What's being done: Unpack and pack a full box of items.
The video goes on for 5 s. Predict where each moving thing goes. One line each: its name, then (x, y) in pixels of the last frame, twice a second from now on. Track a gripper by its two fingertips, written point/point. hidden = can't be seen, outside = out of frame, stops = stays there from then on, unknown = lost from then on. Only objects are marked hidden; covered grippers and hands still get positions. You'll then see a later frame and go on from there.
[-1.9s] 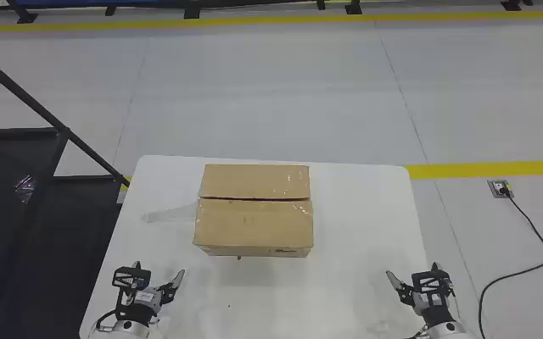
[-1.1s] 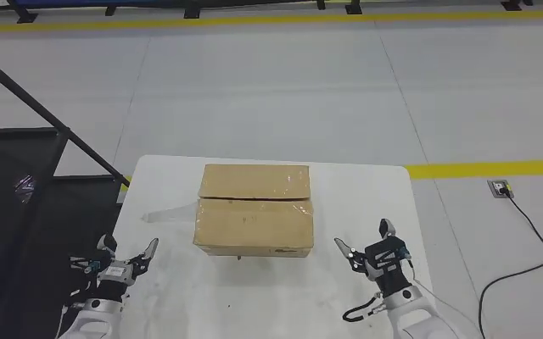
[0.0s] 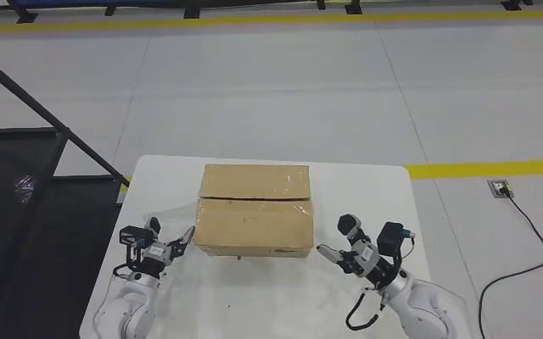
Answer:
brown cardboard box: (255, 211) (255, 211) (259, 212) (260, 212) (260, 212) (259, 213) (258, 219) (258, 227) stops
robot's left gripper: (151, 219)/(196, 228) (157, 218)/(202, 229) (165, 222)/(210, 236) (155, 221)/(201, 232) (135, 224)/(183, 230) (129, 223)/(177, 228) (139, 221)/(188, 244) (175, 239)/(214, 278) (177, 243)/(214, 281) stops
robot's right gripper: (317, 250)/(343, 217) (318, 254)/(342, 220) (315, 252)/(338, 218) (313, 237)/(340, 210) (308, 216)/(321, 197) (319, 227)/(315, 200) (317, 305)/(309, 253) (315, 311)/(309, 260) (317, 221)/(318, 213) (305, 225)/(307, 224) (295, 182)/(295, 204)

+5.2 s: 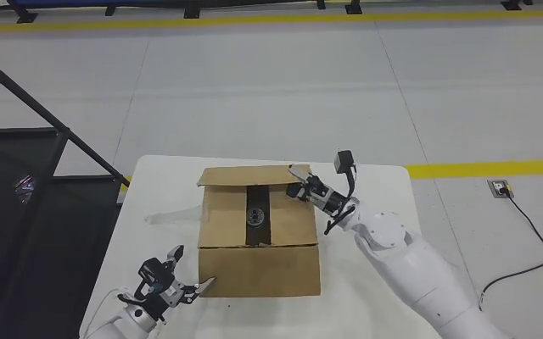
brown cardboard box: (259, 229) (259, 217) (259, 219) (256, 221) stops
robot's left gripper: (178, 244)/(216, 280) (176, 245)/(215, 281) (175, 247)/(214, 282) (167, 247)/(207, 279) (138, 241)/(184, 266) (133, 241)/(181, 264) (136, 243)/(183, 268) (152, 233)/(200, 263) (147, 217)/(198, 236) (119, 235)/(170, 245) (114, 233)/(166, 242)
robot's right gripper: (291, 166)/(291, 186) (263, 140)/(290, 147) (260, 139)/(295, 147) (263, 140)/(294, 155) (246, 153)/(267, 165) (230, 195)/(256, 204) (223, 192)/(240, 206) (203, 191)/(219, 204) (186, 208)/(198, 216) (222, 218)/(224, 208) (247, 222)/(248, 208)

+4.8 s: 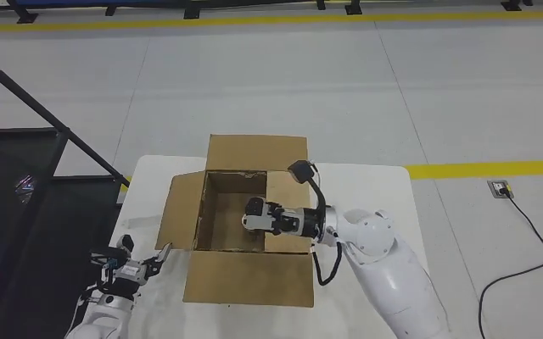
robot's left gripper: (123, 236)/(173, 244) (92, 229)/(157, 242) (172, 209)/(227, 244) (216, 203)/(260, 237) (243, 218)/(273, 233) (267, 228)/(288, 234) (284, 211)/(305, 222) (319, 208)/(350, 219) (328, 201)/(359, 210) (227, 173)/(247, 186) (150, 213)/(153, 222)
robot's right gripper: (247, 222)/(248, 208) (276, 233)/(266, 214) (321, 239)/(318, 208) (334, 241)/(332, 211) (325, 232)/(337, 204) (334, 231)/(345, 206) (349, 229)/(360, 204) (385, 230)/(396, 208) (386, 234)/(399, 206) (292, 224)/(324, 183) (252, 242)/(282, 203)

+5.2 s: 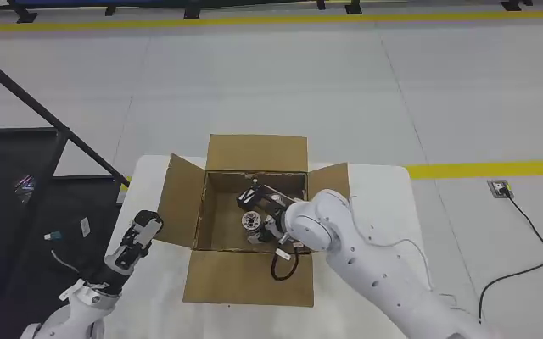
pale silver cylindrical part: (271, 223) (271, 223) (267, 220) (293, 207) (368, 188) (389, 209) (390, 221) stops
robot's right gripper: (248, 243)/(280, 206) (259, 234)/(279, 215) (263, 229)/(274, 219) (261, 215)/(271, 205) (362, 173)/(378, 169) (383, 212)/(396, 211) (373, 222)/(404, 220) (358, 197)/(408, 185) (245, 229)/(279, 189) (258, 217)/(292, 188) (263, 208)/(283, 191)

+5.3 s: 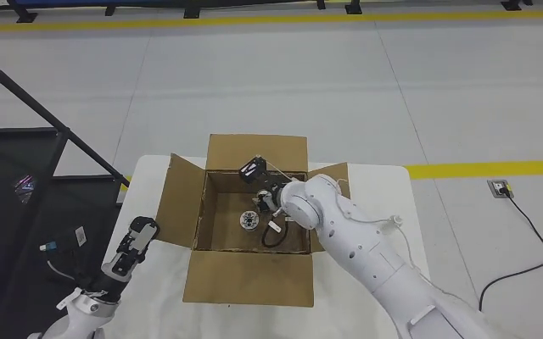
round silver flanged part: (249, 221) (249, 221) (249, 221) (249, 221) (249, 221) (249, 221) (249, 221) (249, 221) (249, 221) (236, 208) (249, 208)
dark metal cylinder with silver top: (266, 198) (317, 220) (368, 241) (394, 251) (390, 251) hidden hidden (389, 252) stops
robot's left gripper: (149, 219)/(151, 227) (149, 219)/(151, 227) (149, 219)/(151, 227) (149, 219)/(151, 227) (149, 219)/(151, 227) (149, 220)/(150, 228) (126, 229)/(122, 238) stops
robot's right gripper: (256, 199)/(264, 192) (305, 194)/(318, 185) (389, 238)/(404, 236) (389, 245)/(402, 244) (375, 247)/(409, 244) (319, 224)/(371, 192) (214, 242)/(247, 201) (230, 232)/(262, 200) (234, 233)/(261, 208) (228, 214)/(240, 203) (225, 206)/(240, 193)

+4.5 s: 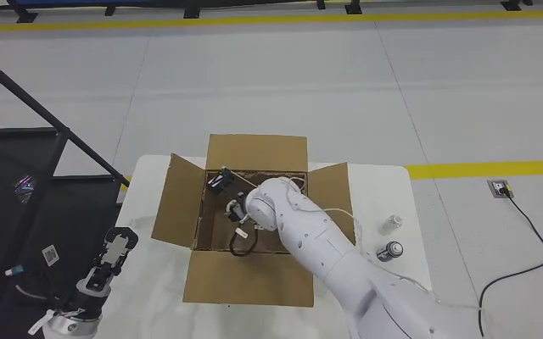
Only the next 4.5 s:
brown cardboard box: (253, 219) (253, 219) (253, 219) (253, 219) (253, 219) (253, 219) (253, 219) (253, 219) (249, 218) (241, 218)
round silver flanged part: (236, 208) (249, 208) (325, 221) (383, 263) (366, 269) (362, 269) stops
robot's right gripper: (228, 214)/(240, 203) (225, 206)/(240, 193) (331, 216)/(352, 207) (372, 270)/(391, 266) (358, 268)/(375, 265) (344, 269)/(379, 259) (344, 232)/(390, 223) (319, 207)/(358, 199) (297, 218)/(334, 207) (312, 217)/(355, 201)

